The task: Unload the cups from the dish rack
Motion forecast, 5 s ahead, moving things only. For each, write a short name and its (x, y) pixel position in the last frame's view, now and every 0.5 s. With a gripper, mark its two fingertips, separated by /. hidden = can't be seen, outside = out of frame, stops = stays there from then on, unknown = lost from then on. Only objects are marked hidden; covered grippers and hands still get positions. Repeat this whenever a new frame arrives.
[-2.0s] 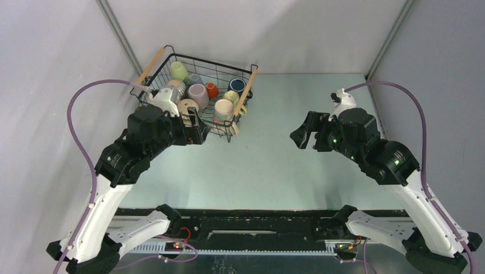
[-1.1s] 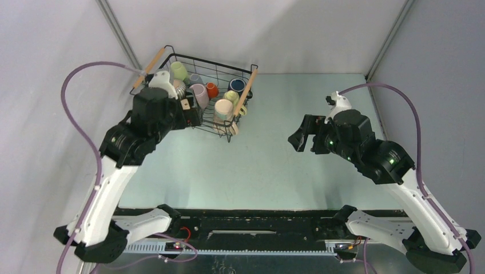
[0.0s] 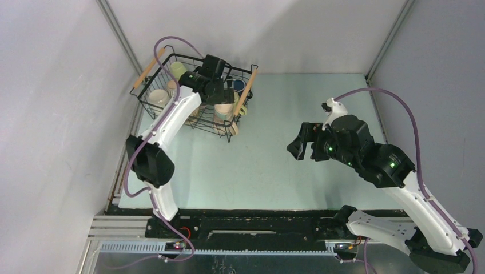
cream patterned mug: (224, 115) (224, 115) (224, 115) (224, 115) (224, 115) (223, 115) (223, 115) (223, 115) (222, 115) (216, 114) (214, 113)
robot's left gripper: (208, 104)/(230, 102) (212, 107)/(233, 106) (212, 106)/(232, 106) (214, 108)/(233, 106) (213, 108)/(232, 106) (211, 107)/(231, 106) (212, 108)/(231, 106) (212, 109)/(232, 107) (212, 108)/(230, 106) (205, 105)/(222, 104) (199, 104)/(216, 103)
robot's right gripper: (289, 147)/(311, 145) (289, 149)/(311, 147) (288, 153)/(311, 150) (287, 155)/(310, 152) (287, 156)/(309, 153) (286, 156)/(308, 154) (284, 157)/(307, 154) stops

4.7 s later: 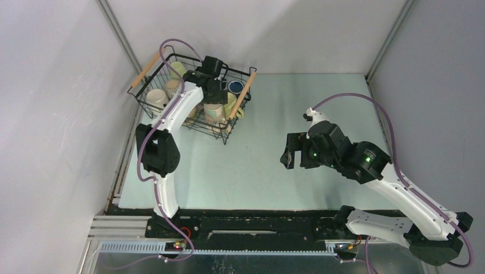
cream patterned mug: (215, 114) (213, 113) (211, 113) (209, 114) (209, 116) (209, 117) (209, 117) (208, 116) (208, 115) (206, 112) (204, 108)
robot's left gripper: (204, 104)/(221, 104) (200, 103)/(217, 102) (199, 101)/(216, 99) (198, 107)/(215, 106) (198, 108)/(215, 106) (195, 118)/(215, 116) (194, 116)/(214, 115) (195, 112)/(215, 111) (197, 112)/(214, 111) (194, 107)/(212, 106) (191, 100)/(210, 99)
robot's right gripper: (282, 159)/(305, 156) (282, 160)/(304, 157) (282, 162)/(304, 158) (281, 163)/(304, 160) (280, 165)/(302, 161) (280, 165)/(302, 161) (279, 165)/(302, 161) (278, 166)/(301, 162) (278, 166)/(300, 162) (276, 165)/(298, 161) (269, 158)/(291, 154)

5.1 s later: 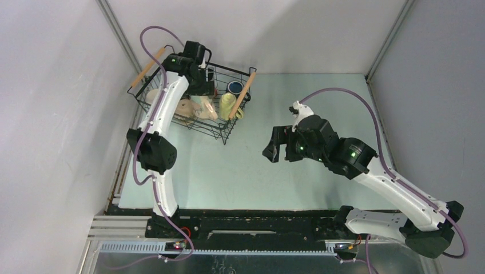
cream patterned mug: (204, 106) (205, 105) (208, 102) (216, 104) (227, 105) (237, 104) (248, 98) (257, 89) (265, 90) (280, 89) (315, 99)
robot's left gripper: (190, 98)/(209, 97) (192, 97)/(211, 96) (193, 93)/(213, 92) (197, 91)/(217, 89) (212, 94)/(232, 92) (223, 94)/(242, 91) (233, 89)/(251, 84) (244, 89)/(256, 81) (247, 90)/(259, 80) (245, 87)/(256, 79) (233, 110)/(249, 108)
robot's right gripper: (265, 151)/(286, 148) (254, 128)/(271, 128) (249, 114)/(263, 117) (242, 109)/(255, 113) (244, 101)/(253, 106) (249, 101)/(253, 108) (256, 95)/(254, 101) (263, 91)/(263, 91) (269, 91)/(268, 91) (286, 91)/(286, 91) (316, 97)/(317, 98)

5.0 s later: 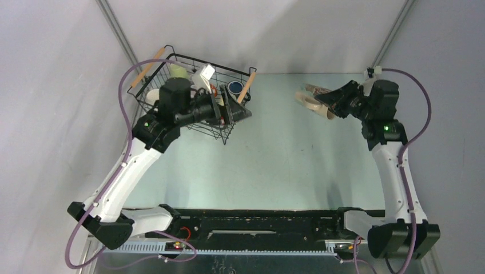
robot's left gripper: (234, 114)/(251, 113) (237, 146)/(255, 153) (232, 152)/(250, 160) (229, 154)/(247, 162) (228, 153)/(247, 161) (227, 152)/(247, 160) (214, 125)/(237, 127) (200, 92)/(223, 86) (208, 92)/(229, 88) (214, 101)/(233, 98) (217, 99)/(234, 96)
robot's right gripper: (317, 97)/(317, 98) (313, 98)/(315, 98) (316, 101)/(318, 102) (314, 106)/(316, 107) (309, 105)/(317, 107) (305, 99)/(322, 103) (309, 87)/(332, 92) (296, 115)/(320, 116) (294, 132)/(318, 130) (298, 137)/(322, 136) (297, 139)/(321, 138)

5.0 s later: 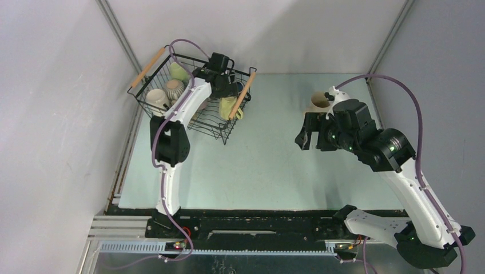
yellow mug: (230, 106) (219, 106) (218, 106) (218, 106) (218, 105) (217, 104) (215, 103) (216, 96) (220, 93) (235, 92) (252, 101)
robot's left gripper: (217, 99)/(234, 96) (209, 100)/(224, 96) (206, 102)/(225, 98) (207, 105)/(226, 101) (209, 105)/(225, 102) (207, 101)/(223, 99) (205, 100)/(222, 98) (203, 92)/(221, 89) (207, 88)/(226, 85) (219, 87)/(237, 86) (239, 98)/(256, 98)
robot's right gripper: (297, 139)/(321, 139) (294, 142)/(318, 141) (293, 143)/(317, 142) (293, 145)/(317, 144) (291, 146)/(315, 144) (289, 145)/(313, 144) (277, 138)/(299, 137) (265, 117)/(282, 120) (264, 99)/(276, 106) (266, 96)/(274, 103) (270, 100)/(274, 107)

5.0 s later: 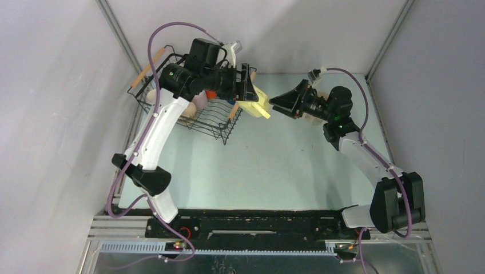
yellow mug: (254, 101) (267, 104) (272, 103) (281, 109) (296, 119) (340, 124) (353, 112) (351, 107) (348, 113) stops
robot's left gripper: (241, 98)/(258, 99) (256, 103)/(270, 101) (265, 103)/(276, 99) (258, 105)/(273, 100) (237, 108)/(255, 108) (237, 138)/(255, 142) (241, 145)/(258, 152) (240, 146)/(257, 154) (240, 146)/(257, 154) (239, 150)/(256, 158) (237, 150)/(254, 157)
robot's right gripper: (271, 100)/(274, 106) (275, 98)/(274, 103) (280, 99)/(280, 99) (282, 105)/(282, 105) (298, 114)/(298, 114) (340, 117)/(340, 117) (353, 104)/(353, 104) (349, 101)/(349, 101) (344, 108)/(344, 108) (336, 105)/(347, 111) (343, 95)/(358, 104)

